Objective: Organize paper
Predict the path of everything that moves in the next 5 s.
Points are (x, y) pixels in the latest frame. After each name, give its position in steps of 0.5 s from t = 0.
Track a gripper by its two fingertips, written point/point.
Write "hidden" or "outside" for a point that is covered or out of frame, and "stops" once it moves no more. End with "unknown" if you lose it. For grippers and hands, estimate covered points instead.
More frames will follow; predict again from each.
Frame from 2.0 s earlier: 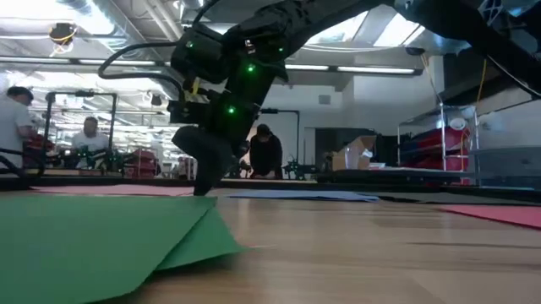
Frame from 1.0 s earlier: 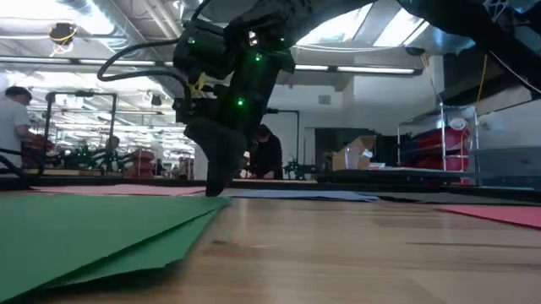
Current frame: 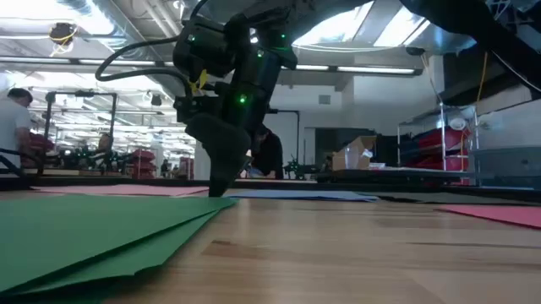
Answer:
green paper sheets: (83, 236) (83, 236) (83, 236) (82, 238) (83, 238) (84, 238) (84, 238) (83, 239) (83, 239) (93, 238) (102, 238)
right gripper: (213, 198)/(216, 196) (213, 198)/(216, 196) (213, 198)/(216, 196) (213, 198)/(216, 196) (212, 197)/(216, 196) (242, 197)/(245, 197) (262, 202)/(263, 201) (242, 203)/(245, 202) (235, 203)/(238, 202) (233, 203)/(236, 202) (230, 203)/(232, 202)

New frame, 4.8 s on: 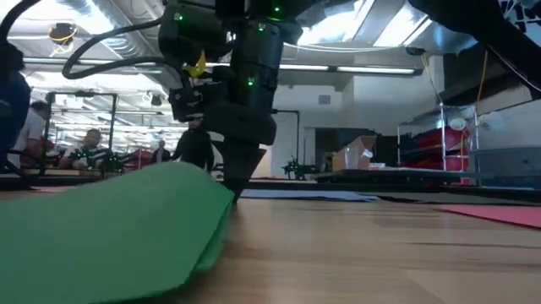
green paper sheets: (108, 237) (93, 238) (84, 240) stops
right gripper: (230, 203)/(232, 202) (230, 203)/(232, 202) (230, 203)/(233, 202) (234, 204)/(237, 202) (246, 195)/(249, 193) (265, 143)/(267, 142) (291, 70)/(294, 68) (299, 71)/(302, 69) (293, 123)/(296, 121) (286, 174)/(289, 173) (272, 195)/(275, 194)

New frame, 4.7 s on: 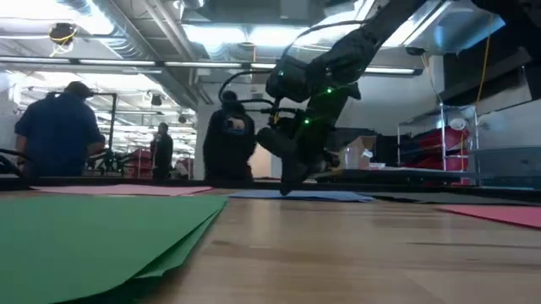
right gripper: (283, 195)/(287, 193) (264, 195)/(268, 194) (246, 196)/(249, 195) (231, 196)/(234, 195) (232, 197)/(236, 195) (222, 166)/(226, 165) (258, 93)/(262, 93) (320, 25)/(324, 25) (375, 9)/(378, 11) (398, 22)/(400, 24) (421, 35)/(423, 37)

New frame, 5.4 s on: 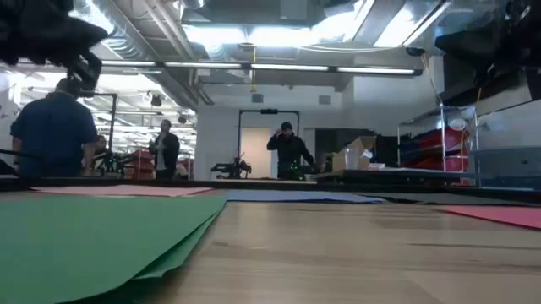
green paper sheets: (84, 241) (84, 241) (84, 241) (83, 241) (76, 239) (66, 235) stops
left gripper: (107, 33)/(105, 35) (110, 40)/(107, 43) (69, 142)/(74, 139) (38, 186)/(44, 184) (22, 214)/(30, 212) (7, 202)/(14, 200) (30, 143)/(35, 143) (52, 84)/(55, 86) (82, 50)/(82, 53) (123, 51)/(121, 55) (111, 44)/(109, 47)
right gripper: (435, 41)/(437, 43) (436, 40)/(438, 42) (435, 43)/(437, 46) (434, 48)/(436, 51) (434, 49)/(435, 51) (434, 49)/(436, 51) (435, 46)/(437, 49) (436, 44)/(438, 47) (437, 45)/(438, 48) (435, 55)/(437, 58) (437, 63)/(438, 65)

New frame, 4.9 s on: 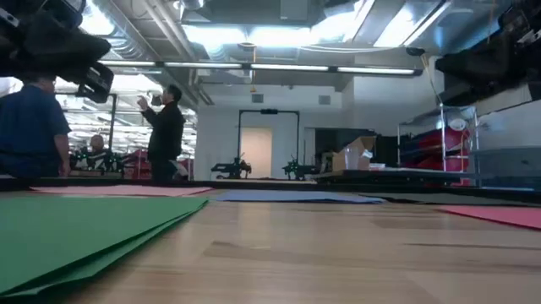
left gripper: (111, 44)/(109, 47) (113, 42)/(111, 45) (115, 40)/(113, 43) (117, 38)/(115, 41) (129, 51)/(127, 54) (142, 67)/(140, 70) (152, 77)/(150, 80) (152, 89)/(150, 92) (152, 99)/(150, 103) (151, 81)/(149, 84) (149, 74)/(147, 77)
right gripper: (435, 63)/(437, 66) (443, 61)/(444, 63) (450, 58)/(452, 60) (457, 55)/(459, 57) (430, 72)/(432, 74) (420, 81)/(421, 83) (415, 85)/(417, 88) (412, 109)/(413, 111) (414, 88)/(415, 91) (416, 84)/(417, 86) (415, 82)/(417, 85)

